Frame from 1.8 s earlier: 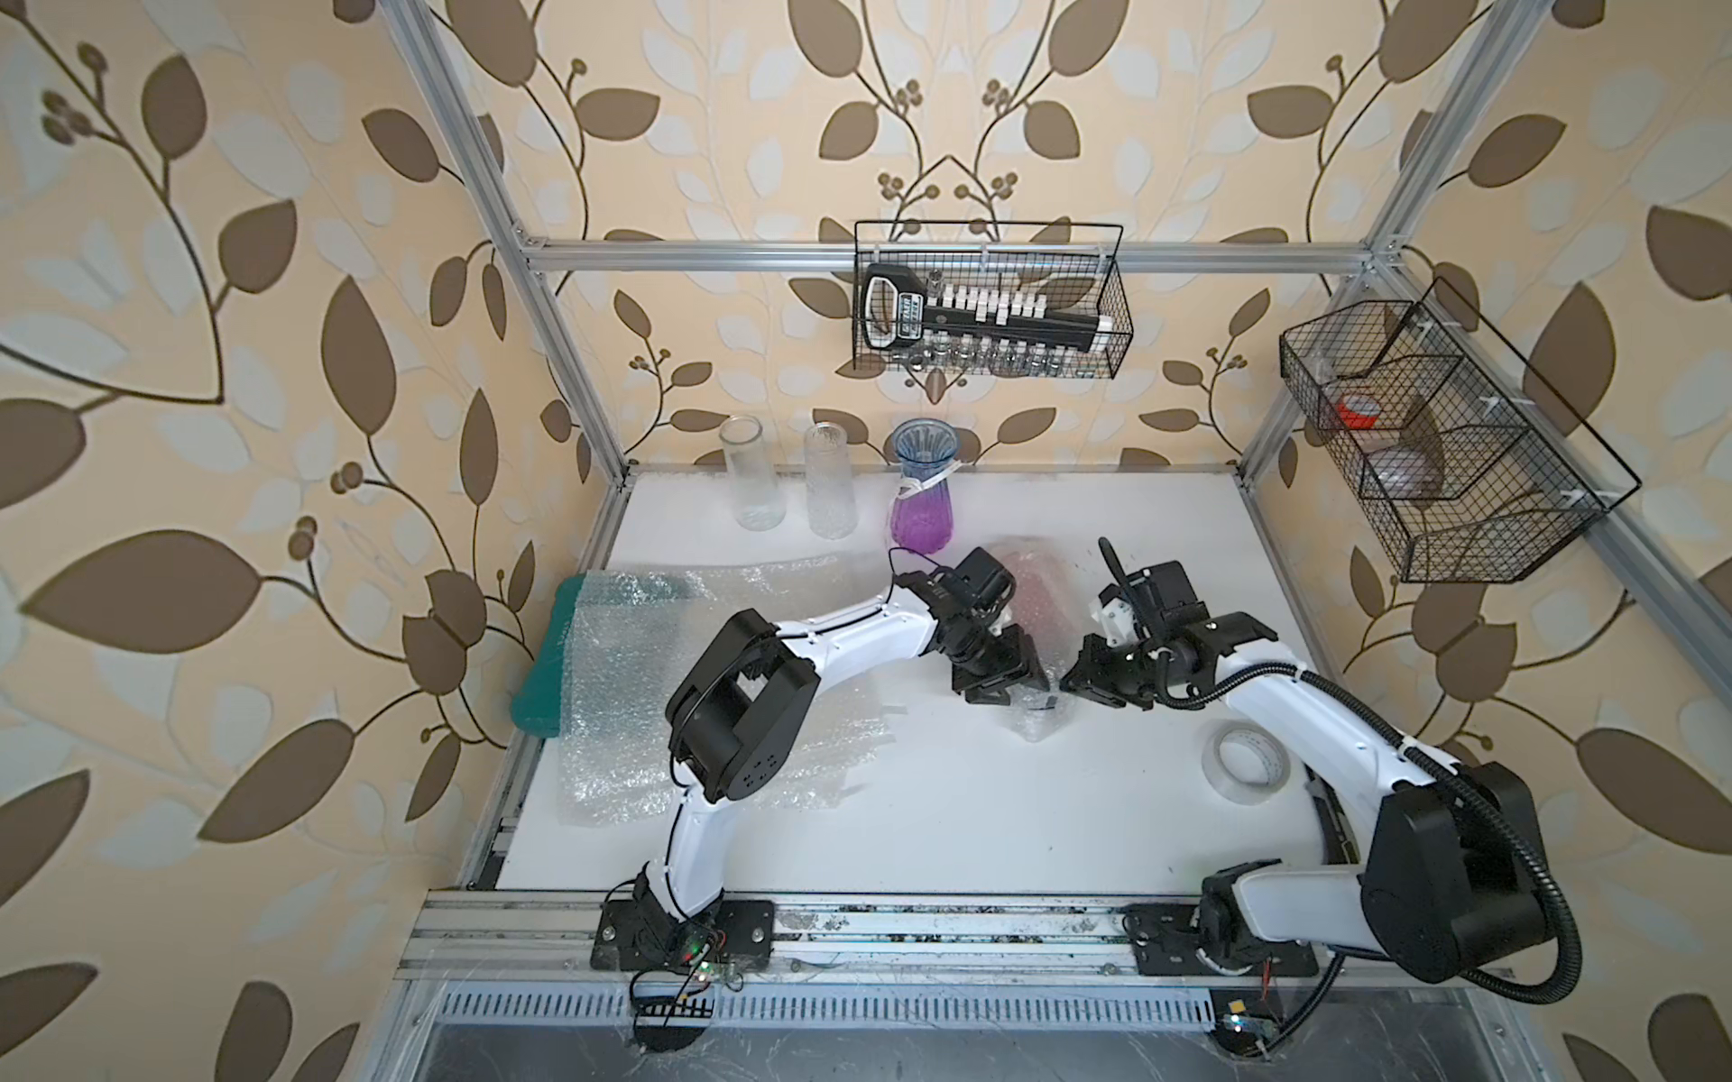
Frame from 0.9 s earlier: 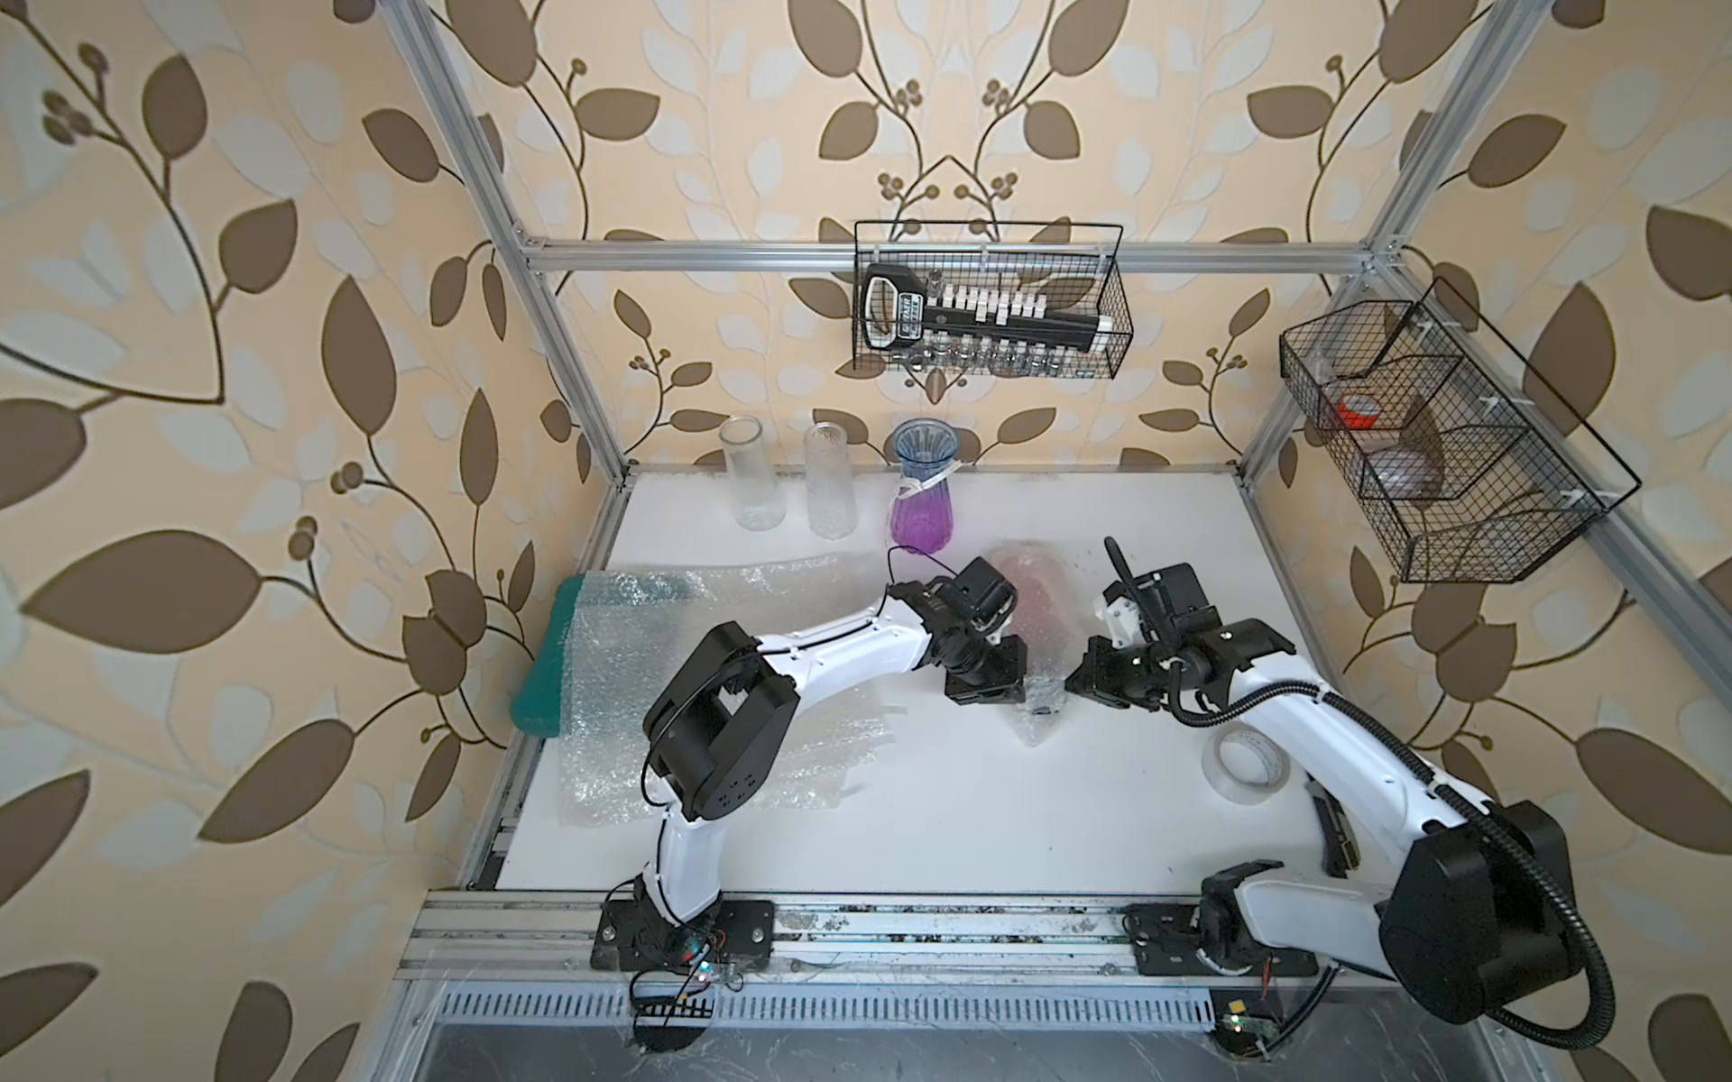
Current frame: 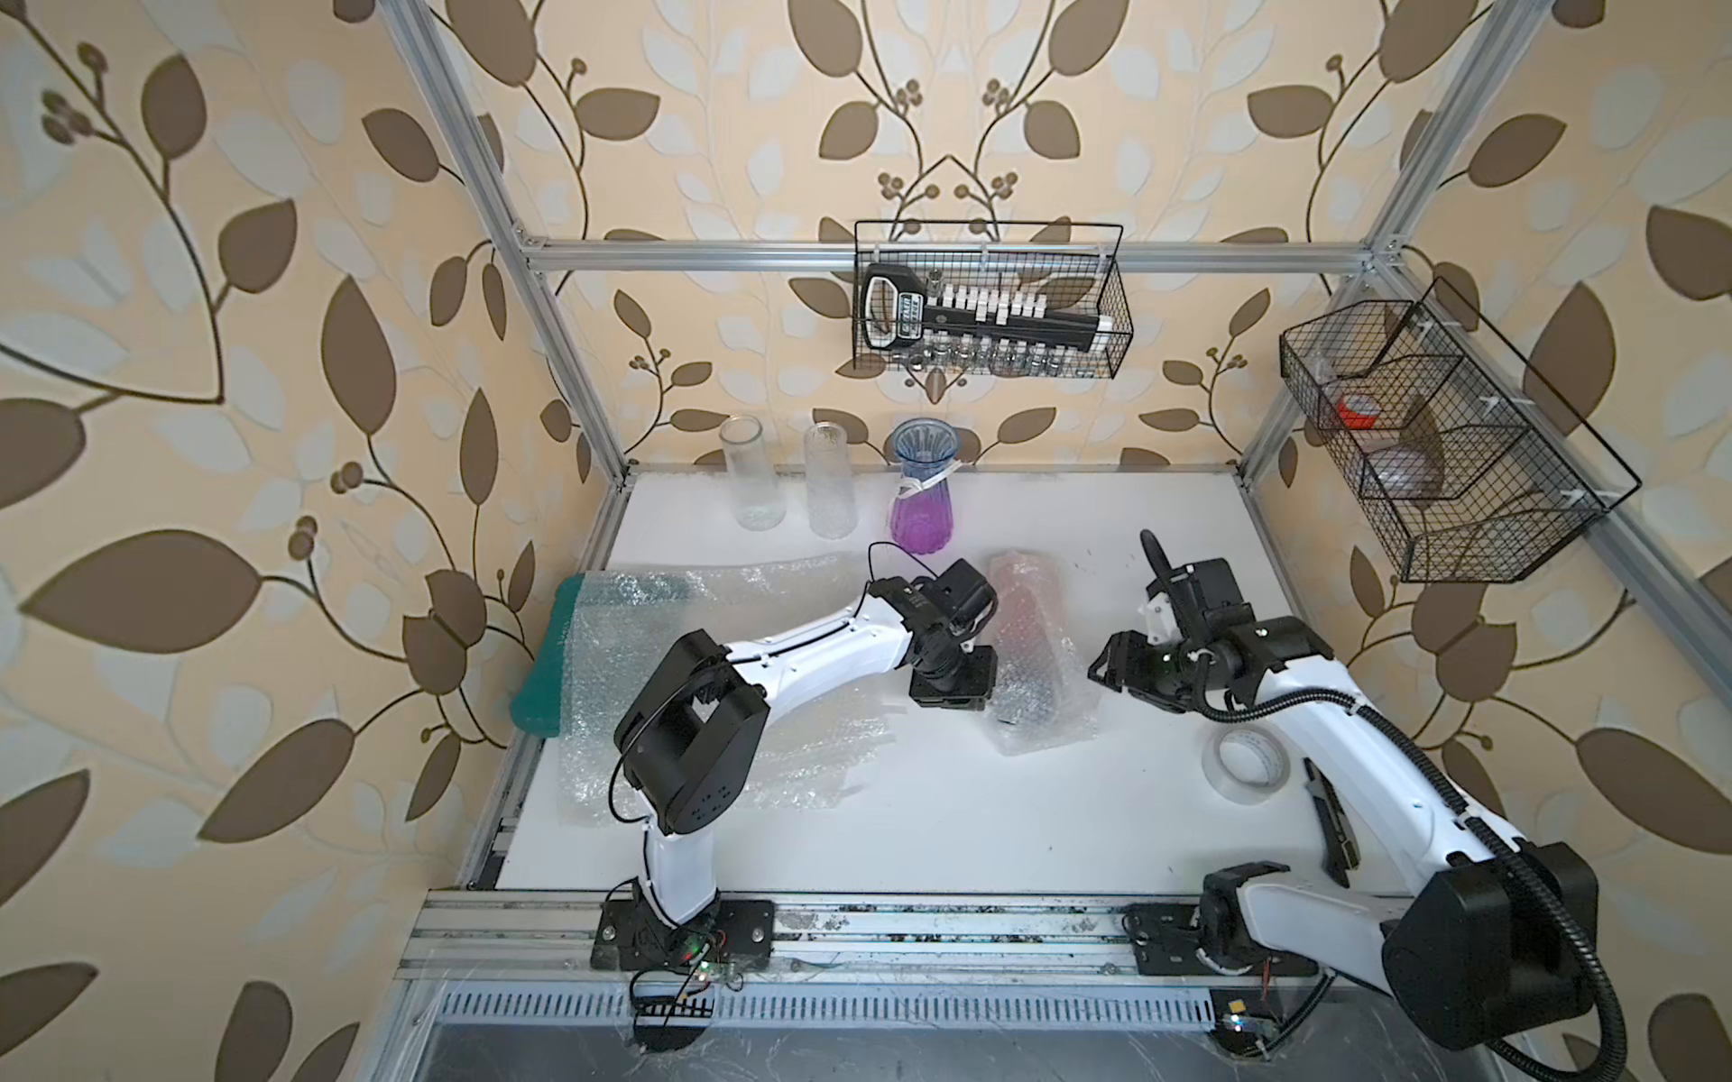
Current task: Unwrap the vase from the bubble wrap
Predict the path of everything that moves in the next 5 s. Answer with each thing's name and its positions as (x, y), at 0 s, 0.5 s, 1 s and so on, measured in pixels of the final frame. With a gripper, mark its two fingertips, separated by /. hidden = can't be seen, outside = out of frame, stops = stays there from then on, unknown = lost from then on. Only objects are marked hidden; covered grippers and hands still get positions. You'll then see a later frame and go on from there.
red and grey glass vase: (1020, 644) (1012, 666) (1010, 670) (1006, 680) stops
clear bubble wrap sheet: (1031, 655) (1023, 677) (1023, 680) (1017, 692) stops
robot's left gripper: (981, 706)/(982, 706) (971, 729)/(972, 729) (974, 731)/(976, 731) (961, 738)/(962, 738) (933, 740)/(981, 742) (967, 637)/(1013, 630) (980, 640)/(1014, 633) (995, 658)/(1026, 654) (1008, 648)/(1009, 647) stops
robot's right gripper: (1090, 673)/(1127, 687) (1051, 613)/(1094, 628) (1019, 629)/(1050, 636) (1039, 640)/(1046, 641) (1039, 643)/(1055, 646) (1029, 640)/(1065, 647) (1029, 644)/(1058, 650) (1035, 644)/(1051, 648) (1052, 647)/(1062, 650) (1060, 648)/(1070, 652) (1036, 654)/(1052, 658)

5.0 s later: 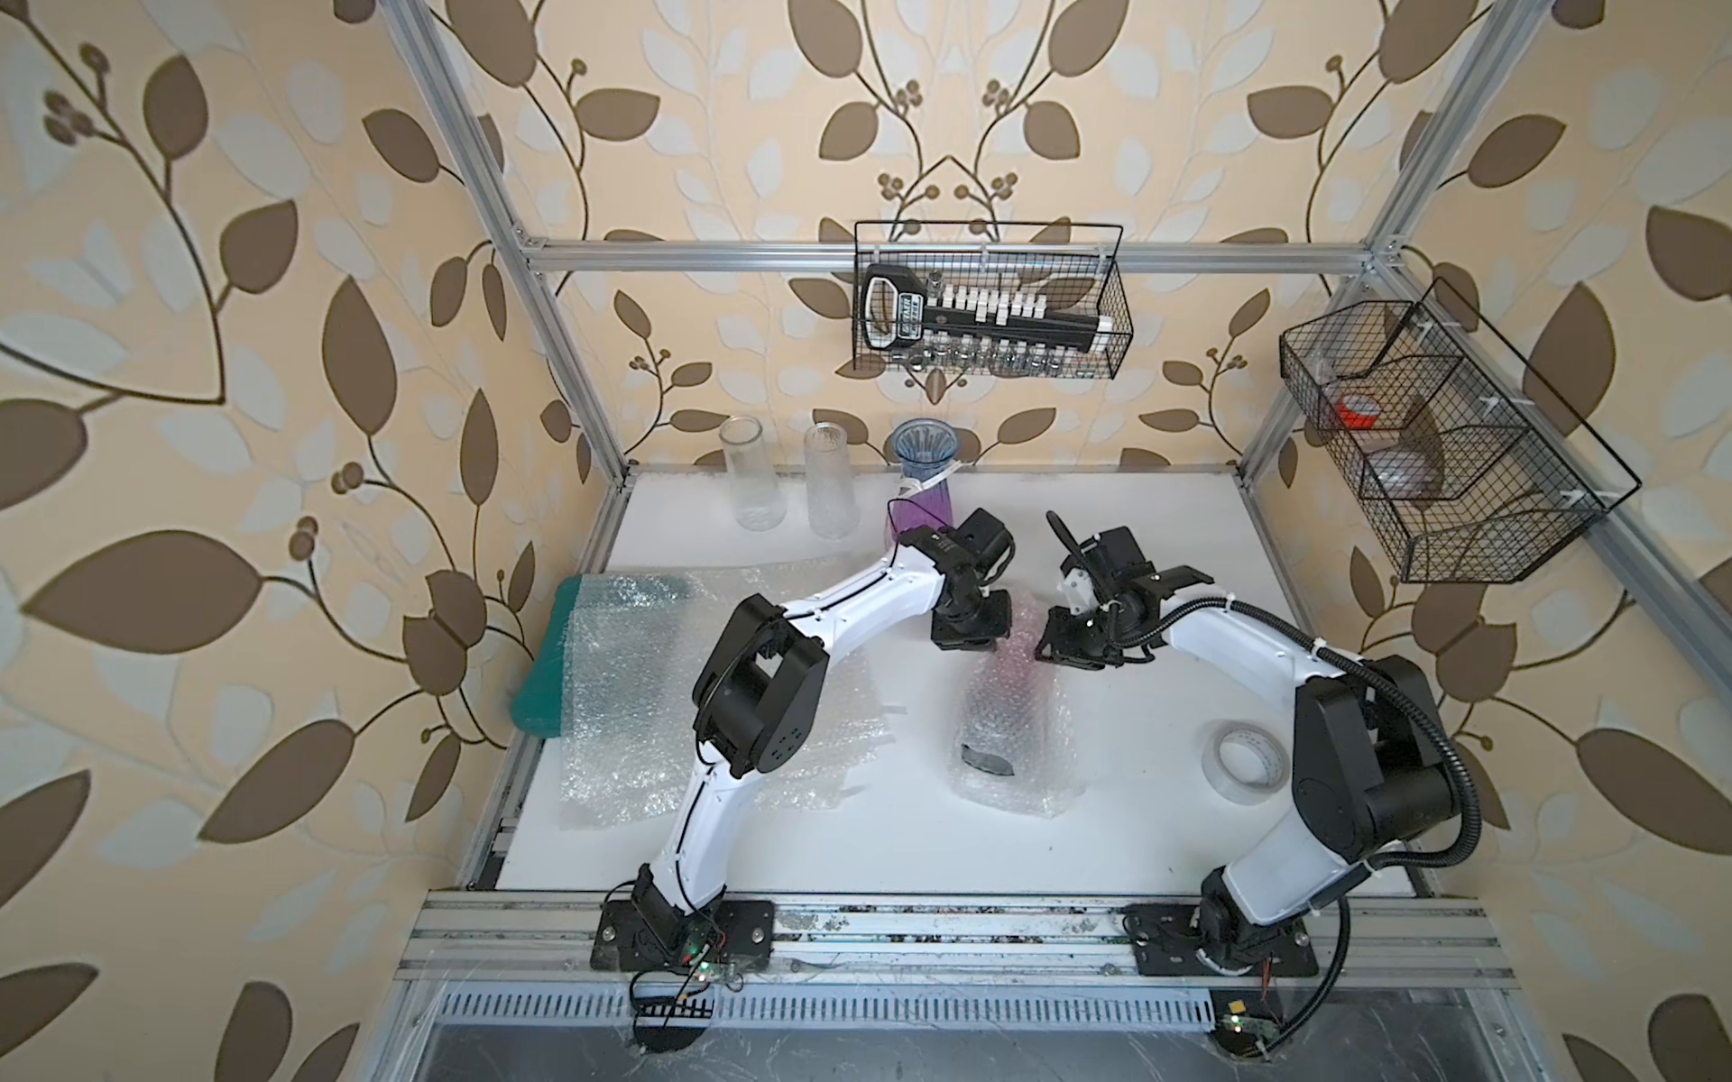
robot's left gripper: (995, 649)/(996, 649) (991, 649)/(992, 649) (988, 650)/(989, 650) (952, 663)/(958, 663) (959, 634)/(1029, 651) (964, 654)/(1030, 676) (982, 661)/(1001, 665) (933, 649)/(935, 649) (877, 689)/(893, 686) (826, 688)/(893, 679) (807, 675)/(875, 666)
robot's right gripper: (1037, 654)/(1052, 657) (1054, 649)/(1056, 649) (1077, 654)/(1078, 654) (1097, 648)/(1101, 650) (1106, 635)/(1143, 648) (1094, 652)/(1159, 669) (1073, 656)/(1138, 668) (1052, 653)/(1116, 661) (990, 644)/(1052, 645) (989, 651)/(1051, 647) (989, 659)/(1044, 654)

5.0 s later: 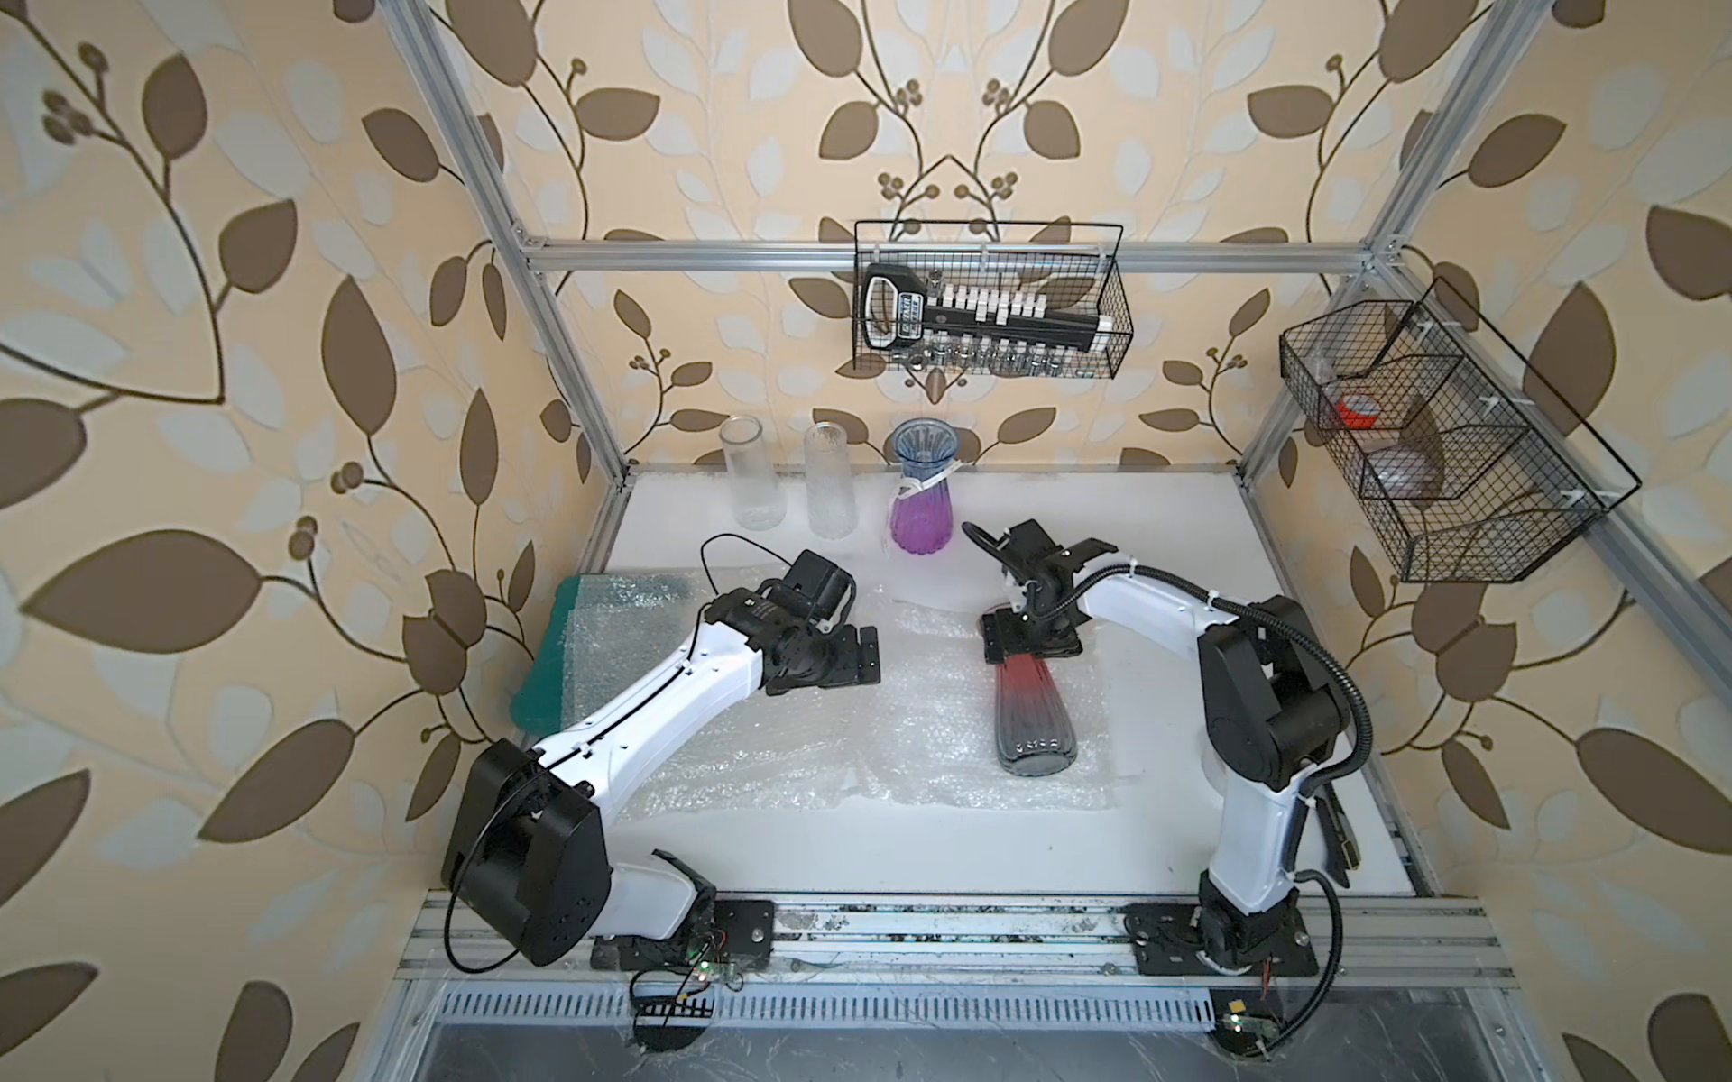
red and grey glass vase: (1028, 695) (1039, 698) (1046, 684) (1043, 634) (1039, 553) (1037, 523) (1027, 514) stops
robot's left gripper: (807, 675)/(875, 667) (827, 673)/(894, 664) (843, 672)/(910, 662) (850, 678)/(917, 668) (831, 698)/(900, 687) (821, 708)/(892, 699) (815, 707)/(886, 702) (813, 710)/(884, 705) (815, 702)/(885, 696) (805, 686)/(875, 679) (715, 662)/(787, 646)
robot's right gripper: (990, 658)/(1043, 654) (999, 660)/(1038, 656) (1004, 636)/(1043, 633) (1010, 590)/(1046, 582) (1014, 513)/(1050, 501) (1023, 480)/(1057, 470) (999, 471)/(1030, 457) (986, 477)/(1035, 451) (1013, 497)/(1062, 465) (1051, 519)/(1105, 488) (1121, 576)/(1185, 572)

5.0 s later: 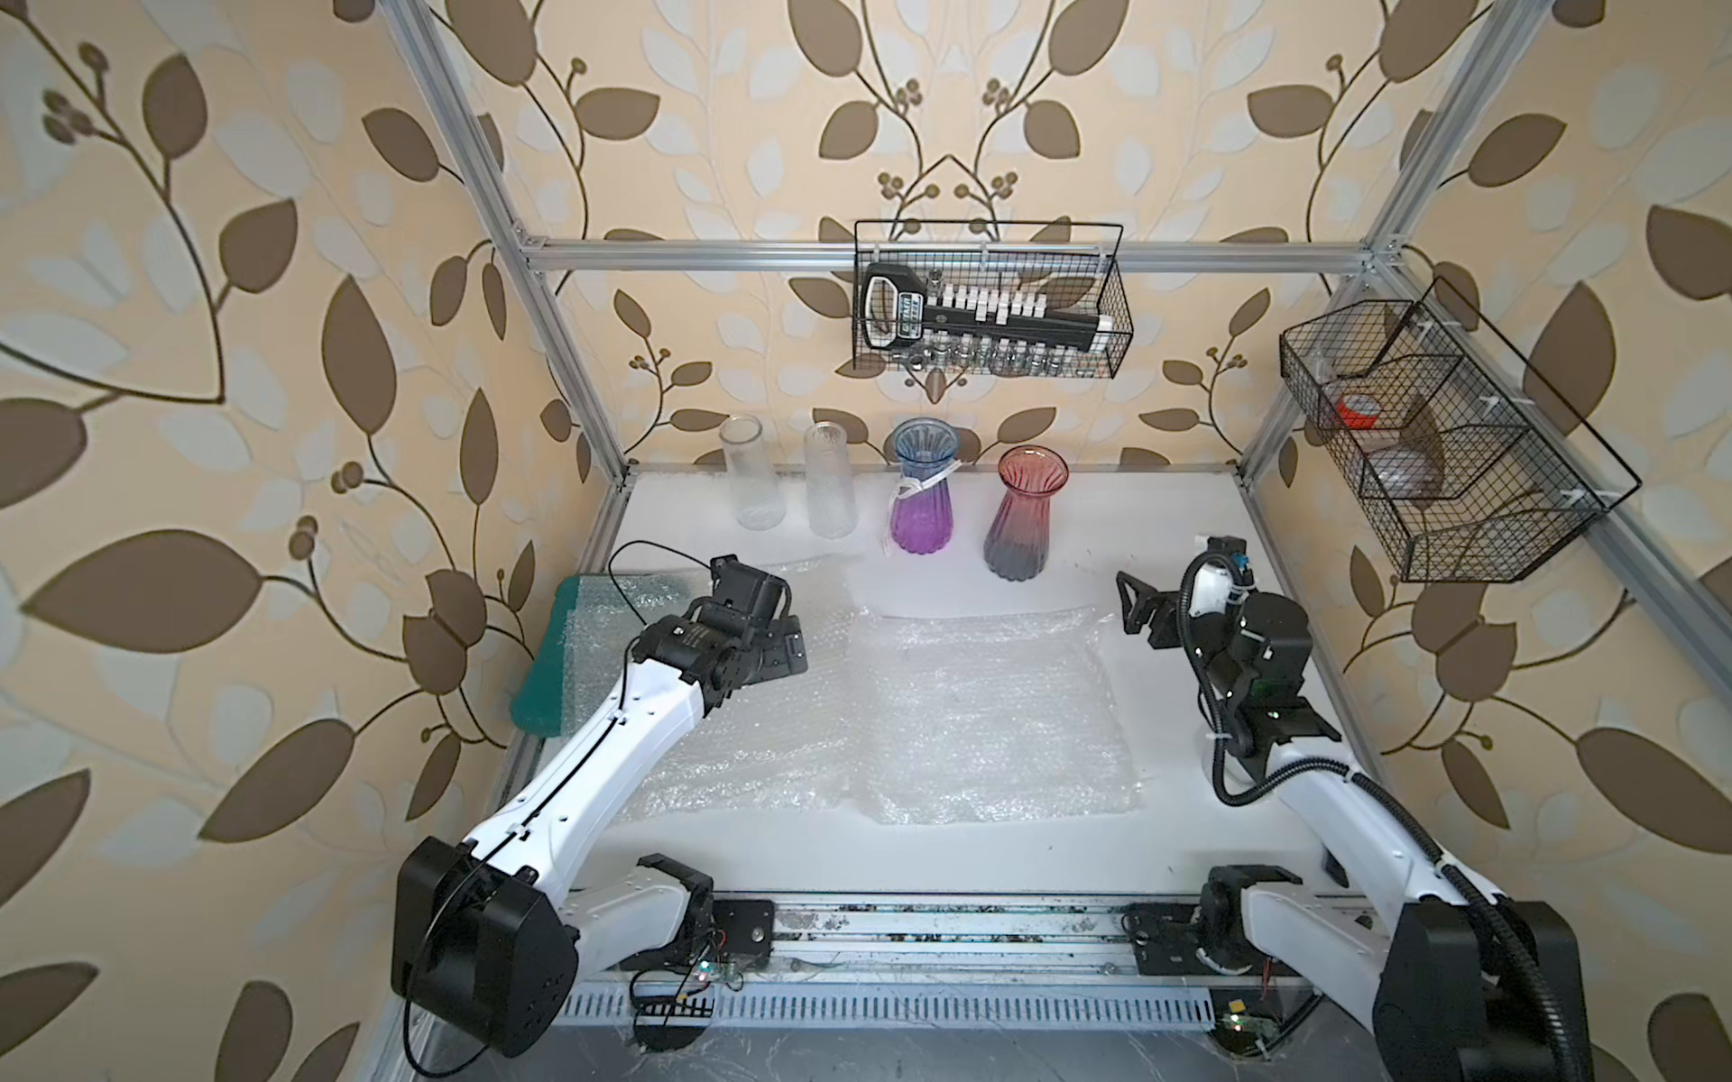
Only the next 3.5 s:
robot's left gripper: (715, 662)/(787, 646) (691, 630)/(763, 623) (677, 614)/(743, 605) (688, 604)/(755, 601) (695, 632)/(760, 627) stops
robot's right gripper: (1121, 576)/(1185, 572) (1145, 631)/(1208, 638) (1140, 617)/(1200, 621) stops

